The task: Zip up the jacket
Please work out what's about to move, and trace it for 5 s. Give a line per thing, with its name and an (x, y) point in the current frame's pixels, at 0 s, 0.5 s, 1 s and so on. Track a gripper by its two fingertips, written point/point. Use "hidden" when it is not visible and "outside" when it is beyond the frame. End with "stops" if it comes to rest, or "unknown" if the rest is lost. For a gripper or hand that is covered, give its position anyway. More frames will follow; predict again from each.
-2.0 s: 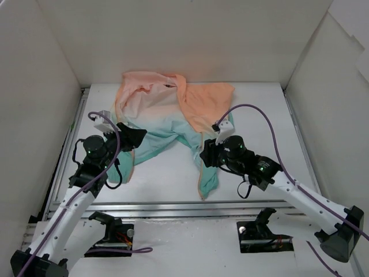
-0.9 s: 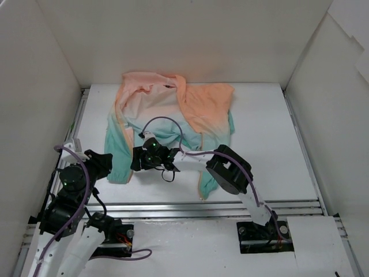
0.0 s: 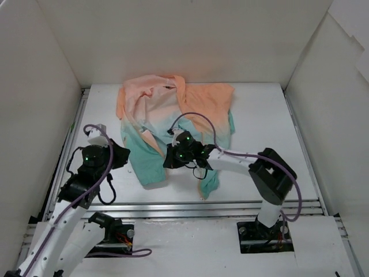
robot's left gripper: (130, 150)/(130, 150) (156, 164)/(157, 164) (159, 169)/(162, 170) (165, 176)/(171, 179) (173, 180)/(180, 184) (177, 181)/(177, 181) (174, 165)/(174, 165) (170, 164)/(170, 164) (170, 164)/(170, 164) (168, 165)/(173, 164) (165, 164)/(171, 162)
robot's right gripper: (163, 166)/(163, 166) (181, 179)/(188, 177) (175, 181)/(180, 180) (184, 172)/(189, 172) (197, 174)/(197, 174) (204, 169)/(204, 169) (181, 163)/(188, 163) (174, 158)/(180, 159) (171, 157)/(172, 157) (175, 158)/(175, 158) (176, 149)/(176, 149)

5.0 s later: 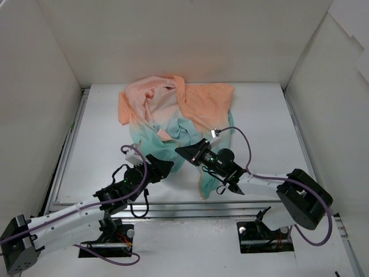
robot's left gripper: (166, 164)/(171, 161) (169, 160)/(174, 158) (170, 160)/(175, 158) (172, 160)/(177, 158) (173, 156)/(176, 155) (175, 156)/(177, 155) (175, 156)/(177, 155) (176, 155)/(176, 155) (162, 150)/(162, 150) (158, 146)/(158, 146) (161, 149)/(161, 149)
robot's right gripper: (176, 149)/(176, 149) (176, 154)/(176, 154) (177, 155)/(177, 155) (178, 154)/(178, 154) (178, 154)/(178, 154) (178, 154)/(178, 154) (178, 152)/(178, 152) (178, 153)/(178, 153) (199, 157)/(199, 157) (212, 194)/(214, 194) (204, 195)/(210, 196)

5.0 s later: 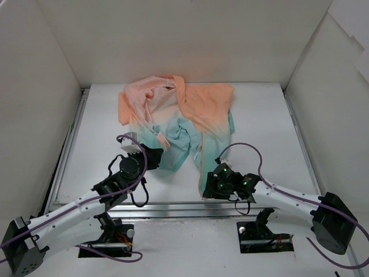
orange and teal jacket: (178, 123) (178, 123) (178, 123) (178, 123) (175, 117) stops
robot's left gripper: (161, 148)/(161, 148) (161, 151)/(161, 151) (161, 152)/(161, 152) (161, 152)/(161, 152) (159, 141)/(159, 141) (158, 136)/(158, 136) (161, 134)/(161, 134) (162, 133)/(162, 133) stops
robot's right gripper: (204, 195)/(211, 196) (205, 193)/(210, 194) (204, 194)/(206, 194) (204, 194)/(204, 194) (183, 155)/(183, 155) (180, 136)/(180, 136) (178, 131)/(178, 131) (176, 128)/(176, 128) (176, 130)/(176, 130) stops

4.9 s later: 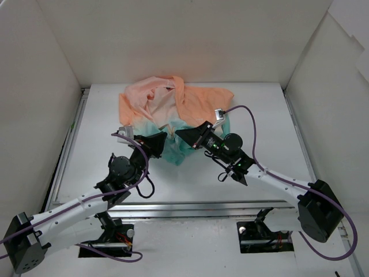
robot's left gripper: (164, 132)/(164, 132) (167, 136)/(167, 136) (165, 139)/(165, 139) (166, 139)/(166, 139) (167, 141)/(167, 141) (168, 142)/(168, 142) (168, 143)/(168, 143) (168, 144)/(168, 144) (168, 145)/(168, 145) stops
robot's right gripper: (176, 132)/(176, 132) (176, 133)/(176, 133) (177, 139)/(177, 139) (178, 138)/(178, 138) (178, 138)/(178, 138) (179, 138)/(179, 138) (178, 139)/(178, 139) (178, 139)/(178, 139) (178, 140)/(178, 140) (176, 139)/(176, 139) (173, 142)/(173, 142)

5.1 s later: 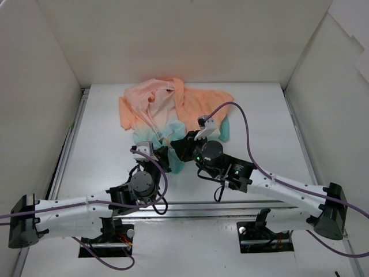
orange and teal jacket: (173, 118) (173, 119) (173, 120) (173, 121) (173, 125) (173, 129) stops
robot's left gripper: (166, 147)/(166, 147) (165, 150)/(165, 150) (168, 152)/(168, 152) (168, 155)/(168, 155) (170, 171)/(170, 171) (166, 190)/(166, 190) (167, 195)/(167, 195) (169, 194)/(169, 194) stops
robot's right gripper: (171, 142)/(171, 142) (171, 140)/(171, 140) (171, 140)/(171, 140) (167, 140)/(167, 140) (172, 144)/(183, 143) (188, 183)/(188, 183) (176, 197)/(179, 189) (173, 198)/(175, 190) (173, 199)/(175, 191) (175, 192)/(175, 192) (175, 187)/(175, 187)

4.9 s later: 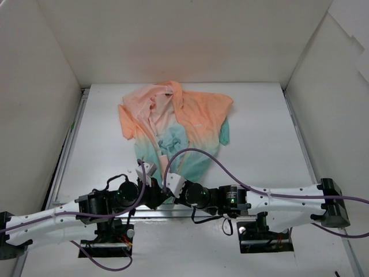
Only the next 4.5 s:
robot's left gripper: (170, 194)/(170, 194) (171, 196)/(171, 196) (166, 187)/(168, 188) (165, 200)/(172, 197) (166, 204)/(173, 200) (165, 205)/(171, 201) (167, 203)/(169, 202) (169, 202)/(169, 202) (167, 198)/(167, 198) (165, 202)/(165, 202)
robot's right gripper: (175, 188)/(175, 188) (175, 155)/(175, 155) (172, 164)/(172, 164) (176, 183)/(176, 183) (172, 193)/(172, 193) (174, 200)/(174, 200) (174, 201)/(174, 201) (175, 200)/(175, 200) (166, 179)/(166, 179) (173, 186)/(176, 184)

